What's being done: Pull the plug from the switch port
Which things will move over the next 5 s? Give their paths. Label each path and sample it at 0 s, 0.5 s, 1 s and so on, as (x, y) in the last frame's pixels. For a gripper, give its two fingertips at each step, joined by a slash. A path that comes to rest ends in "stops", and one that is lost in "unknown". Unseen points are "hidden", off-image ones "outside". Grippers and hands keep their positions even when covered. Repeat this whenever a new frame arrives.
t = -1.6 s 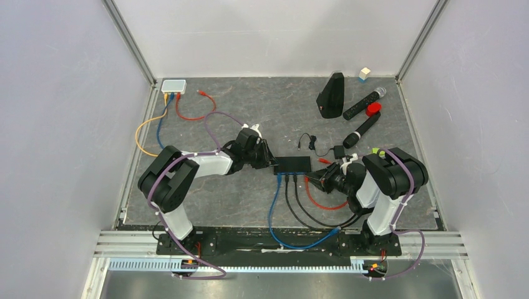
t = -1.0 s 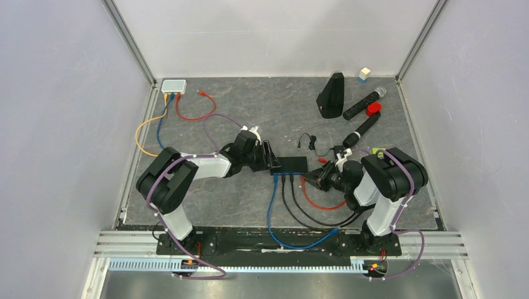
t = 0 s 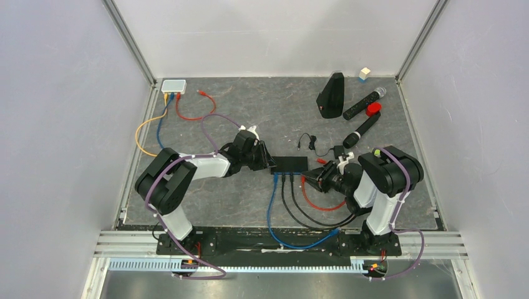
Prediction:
robot's left gripper: (272, 166)/(276, 165) (272, 166)/(276, 165) (272, 165)/(275, 165) (271, 164)/(274, 163) (271, 164)/(274, 163) (270, 164)/(274, 163) (266, 165)/(273, 163) (268, 152)/(281, 158) (272, 156)/(281, 168) stops

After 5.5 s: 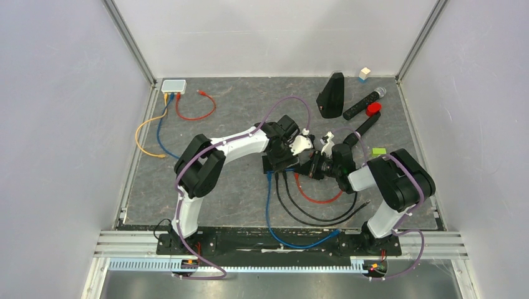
red ethernet cable: (321, 183) (321, 184) (323, 188) (326, 193) (334, 188) (337, 170) (331, 169) (329, 166) stops
robot's left gripper: (275, 156)/(280, 171) (276, 157)/(281, 171) (277, 158)/(283, 172) (272, 152)/(278, 166) (269, 154)/(277, 170) (271, 145)/(280, 161) (264, 149)/(277, 163) (263, 149)/(276, 163) (263, 150)/(276, 164) (259, 152)/(272, 166) (258, 154)/(270, 169)
robot's right gripper: (296, 173)/(297, 173) (298, 175)/(298, 175) (300, 177)/(300, 177) (300, 187)/(301, 188) (312, 171)/(313, 171) (319, 140)/(319, 141) (313, 146)/(314, 147) (313, 133)/(314, 133) (308, 138)/(313, 142) (308, 138)/(319, 142) (300, 170)/(310, 173)

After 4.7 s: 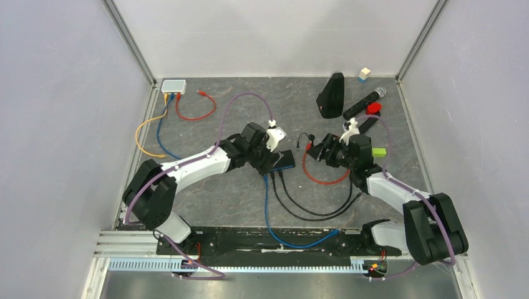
robot's right gripper: (307, 151)/(318, 155) (295, 173)/(305, 176) (287, 175)/(297, 177) (285, 175)/(295, 178) (284, 172)/(292, 175) (279, 168)/(284, 172) stops

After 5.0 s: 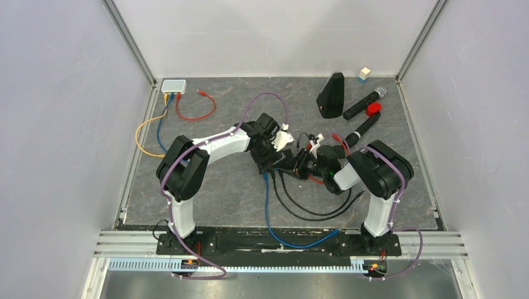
black ethernet cable: (316, 197) (316, 197) (316, 197) (316, 197) (316, 197) (316, 197) (316, 198) (319, 203) (323, 203) (328, 188) (340, 173)
robot's left gripper: (261, 158)/(269, 171) (261, 158)/(268, 171) (261, 158)/(269, 171) (261, 158)/(269, 171) (261, 158)/(268, 171) (261, 158)/(268, 171) (262, 158)/(269, 171) (264, 160)/(271, 173) (263, 160)/(271, 174) (258, 144)/(271, 158) (249, 139)/(265, 150)
robot's right gripper: (280, 167)/(282, 170) (279, 167)/(282, 170) (280, 168)/(282, 171) (279, 168)/(281, 170) (278, 167)/(280, 170) (279, 167)/(281, 170) (282, 169)/(282, 169) (286, 180)/(286, 181) (290, 179)/(290, 179) (298, 157)/(298, 157) (319, 128)/(319, 128)

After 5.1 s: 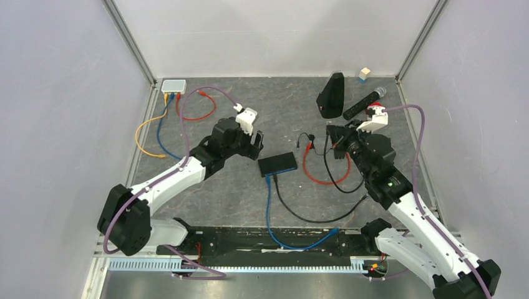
black ethernet cable: (344, 168) (340, 174) (330, 160) (333, 151) (333, 153) (330, 160) stops
black ethernet cable: (315, 206) (315, 205) (311, 199) (311, 197) (313, 198) stops
robot's left gripper: (245, 136)/(262, 145) (232, 132)/(253, 136) (229, 136)/(251, 140) (230, 137)/(252, 141) (232, 140)/(253, 145) (233, 143)/(253, 148) (239, 149)/(258, 155) (250, 150)/(266, 158) (257, 152)/(267, 167) (261, 158)/(268, 174) (262, 159)/(268, 173)
robot's right gripper: (329, 125)/(329, 125) (314, 136)/(314, 136) (304, 123)/(304, 123) (311, 112)/(311, 112) (309, 98)/(309, 98) (301, 121)/(302, 121) (300, 117)/(309, 120) (294, 144)/(304, 146) (285, 171)/(293, 173) (279, 174)/(285, 177) (275, 173)/(279, 176)

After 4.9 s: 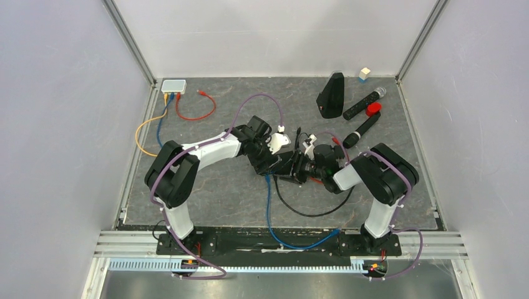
robot's right gripper: (275, 173)/(280, 177) (275, 171)/(277, 173) (274, 169)/(276, 172) (274, 170)/(275, 172) (273, 170)/(276, 173) (273, 170)/(276, 173) (273, 171)/(275, 172) (272, 171)/(275, 173) (273, 171)/(274, 172) (276, 176)/(277, 176) (281, 183)/(281, 183)

